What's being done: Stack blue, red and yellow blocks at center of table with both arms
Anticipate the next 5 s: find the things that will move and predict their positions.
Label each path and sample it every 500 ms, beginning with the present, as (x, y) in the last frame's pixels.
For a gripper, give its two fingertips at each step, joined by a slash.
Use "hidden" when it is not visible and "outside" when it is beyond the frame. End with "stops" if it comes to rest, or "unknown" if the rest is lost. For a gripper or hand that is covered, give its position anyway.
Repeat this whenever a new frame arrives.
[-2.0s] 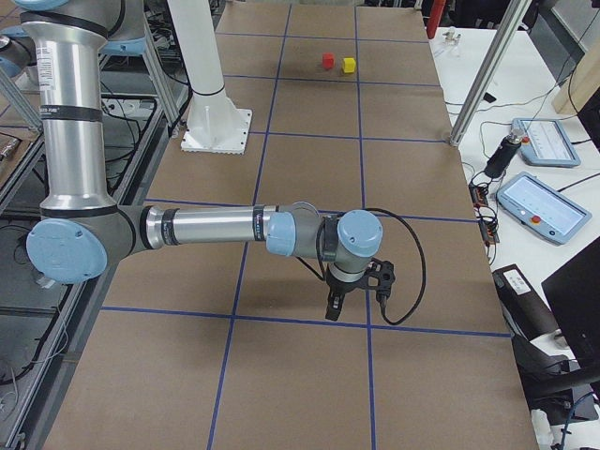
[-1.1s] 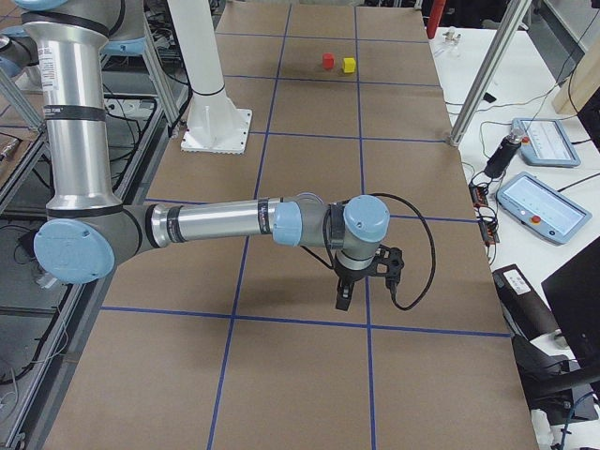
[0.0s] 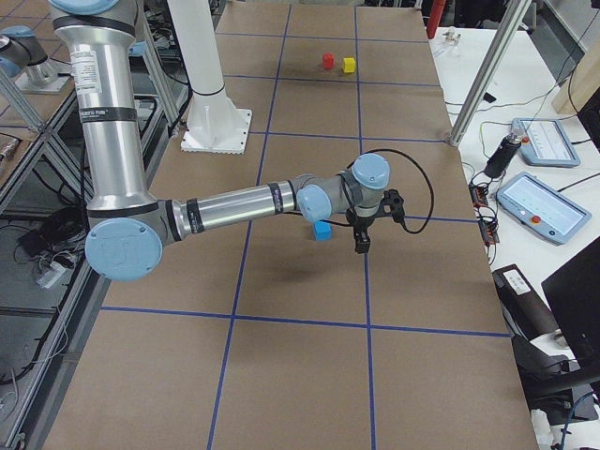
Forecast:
blue block: (322, 231) (322, 231) (322, 231) (323, 231) (324, 231) (335, 203) (351, 162) (362, 131) (356, 131) (349, 131) (348, 131)
robot's right gripper: (349, 217)/(355, 242) (335, 209)/(339, 232) (324, 209)/(328, 232) (318, 217)/(322, 238) (319, 223)/(322, 236) (344, 190)/(346, 203) (361, 143)/(364, 153) (359, 125)/(362, 134) (352, 124)/(354, 132) (349, 120)/(350, 132) (354, 117)/(354, 132)

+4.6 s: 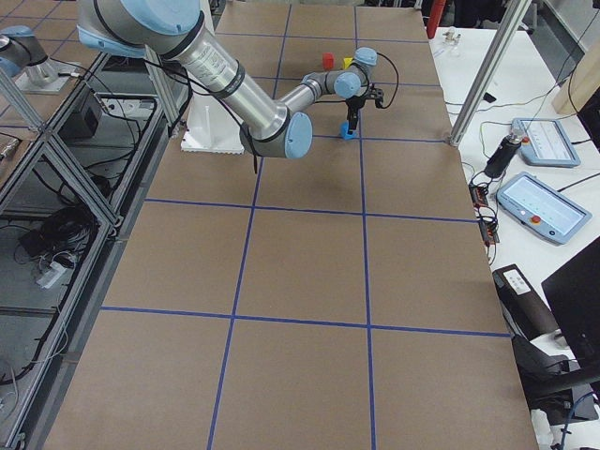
red block: (328, 61) (328, 61) (328, 61) (328, 61) (328, 61) (328, 61) (329, 62) (332, 64) (337, 74) (345, 94) hidden
robot's left gripper: outside outside (351, 16)/(353, 25) (336, 42)/(339, 51) (330, 51)/(333, 61) (329, 54)/(332, 63) (330, 57)/(331, 62) (332, 53)/(334, 59) (339, 70)/(342, 77) (349, 95)/(354, 103) (347, 110)/(351, 118)
robot's right gripper: (349, 120)/(349, 133) (357, 116)/(357, 131) (377, 128)/(378, 145) (388, 146)/(391, 165) (390, 149)/(392, 168) (388, 149)/(390, 169) (387, 152)/(389, 171) (386, 156)/(388, 175) (385, 160)/(387, 180) stops

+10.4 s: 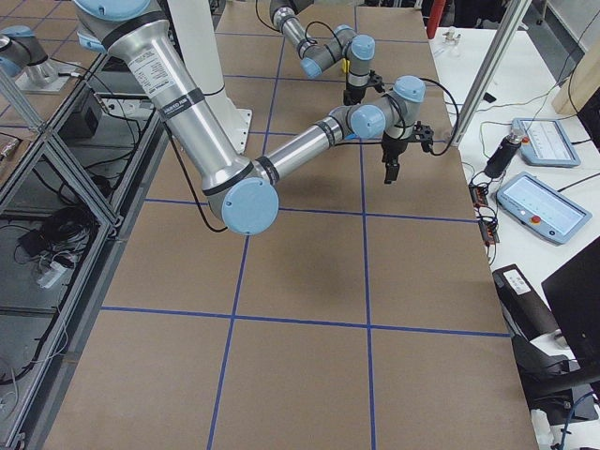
robot's left gripper: (350, 116)/(354, 123) (349, 111)/(357, 124) (353, 103)/(361, 115) (351, 69)/(355, 81) (349, 52)/(351, 63) (350, 48)/(352, 59) (357, 54)/(359, 64) (358, 56)/(360, 67) (355, 57)/(357, 67) (352, 60)/(353, 66) (352, 54)/(354, 60)

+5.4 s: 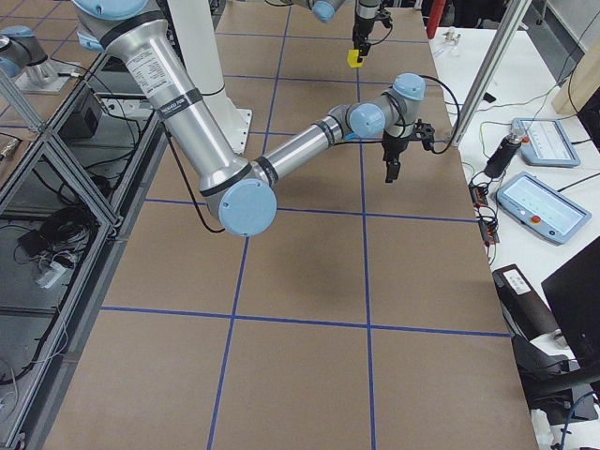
yellow block: (355, 58) (356, 73) (356, 96) (356, 107) stops
robot's left gripper: (358, 53)/(361, 60) (362, 79)/(368, 86) (361, 98)/(367, 106) (355, 103)/(360, 111) (354, 104)/(360, 111) (356, 104)/(361, 111) (356, 102)/(363, 110) (355, 97)/(365, 109) (355, 68)/(360, 79) (355, 24)/(354, 36) outside/(347, 9)
robot's right gripper: (386, 161)/(388, 181) (386, 160)/(388, 180) (386, 159)/(388, 180) (386, 159)/(389, 180) (386, 159)/(388, 180) (386, 159)/(388, 180) (386, 159)/(389, 179) (386, 159)/(389, 179) (392, 166)/(396, 187) (390, 207)/(395, 232) (370, 252)/(375, 281)

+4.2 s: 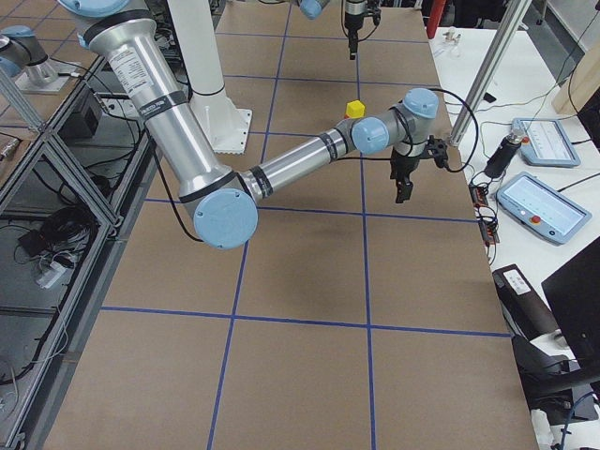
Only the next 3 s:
robot's left gripper: (355, 50)/(356, 61) (354, 12)/(351, 23) outside/(346, 6) outside/(348, 5) outside/(346, 4) outside outside
robot's right gripper: (393, 177)/(398, 199) (382, 230)/(387, 257) (370, 261)/(374, 291) (370, 264)/(370, 296) (359, 265)/(356, 297) (354, 266)/(350, 298) (354, 265)/(349, 298)

